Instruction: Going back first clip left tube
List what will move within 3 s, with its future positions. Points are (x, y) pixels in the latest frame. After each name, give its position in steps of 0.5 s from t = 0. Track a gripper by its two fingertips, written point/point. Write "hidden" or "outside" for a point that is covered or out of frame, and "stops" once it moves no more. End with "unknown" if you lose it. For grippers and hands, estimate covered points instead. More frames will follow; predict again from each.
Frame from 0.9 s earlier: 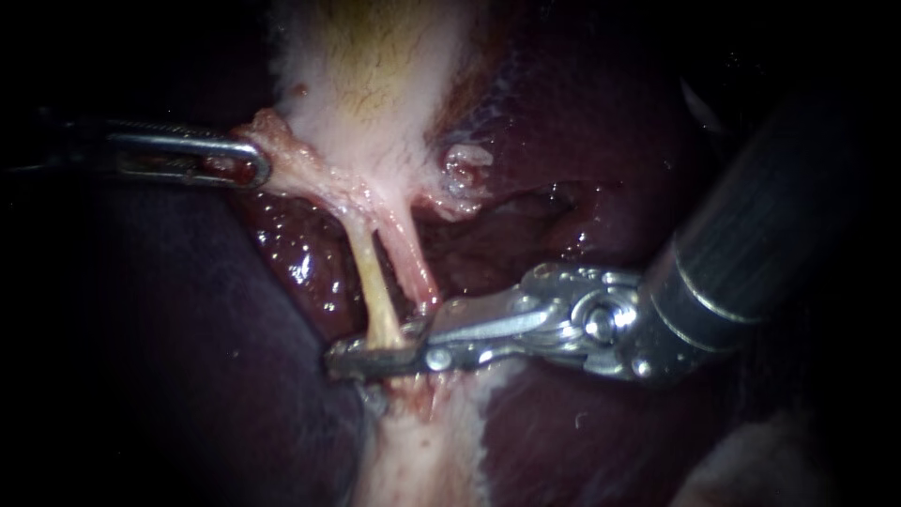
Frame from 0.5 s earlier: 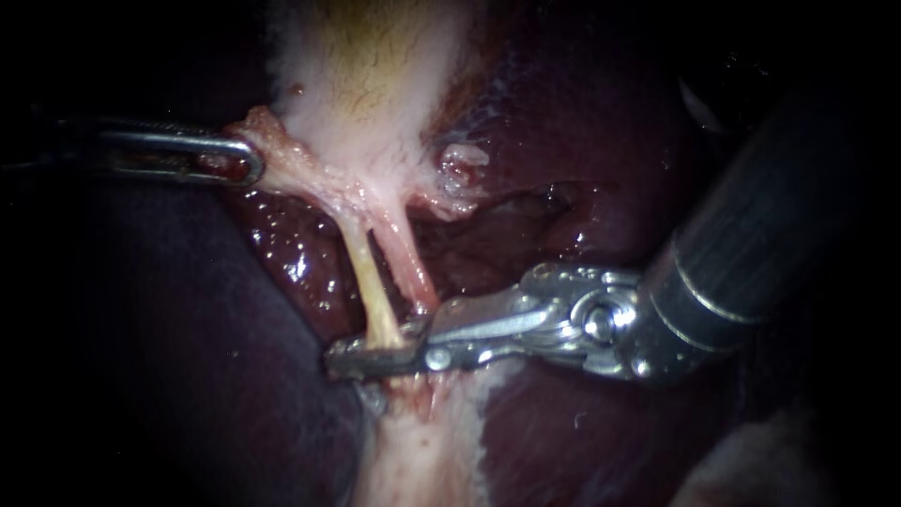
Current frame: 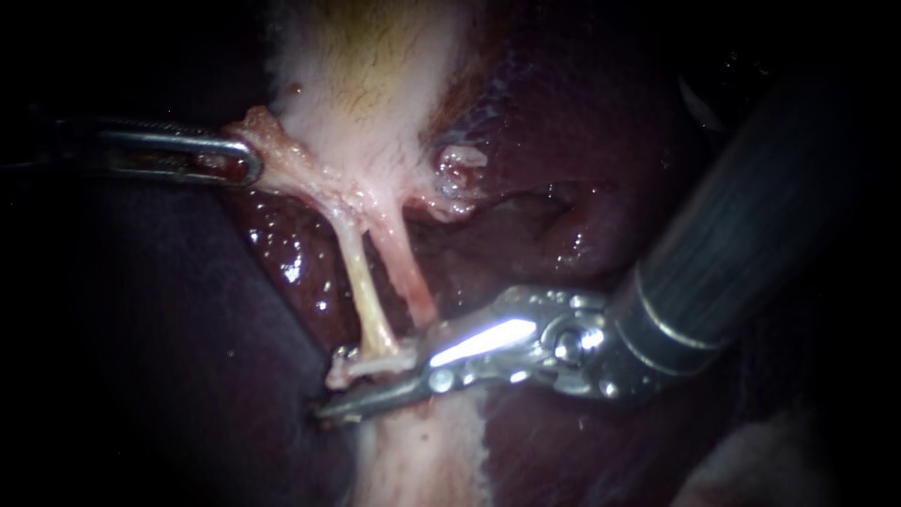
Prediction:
white surgical clip: (370, 366) (374, 334) (374, 333) (373, 332) (373, 332) (385, 334) (397, 336)
gallbladder with two tubes: (363, 130) (360, 125) (360, 125) (360, 125) (360, 125) (377, 127) (393, 129)
left gripper: (259, 161)/(255, 177) (258, 159)/(253, 176) (257, 159)/(253, 175) (256, 159)/(252, 174) (256, 158)/(252, 173) (290, 165)/(285, 181) (323, 173)/(319, 188)
right gripper: (336, 358)/(315, 417) (360, 297)/(346, 372) (401, 282)/(394, 367) (454, 269)/(451, 358) (525, 258)/(522, 345) stops

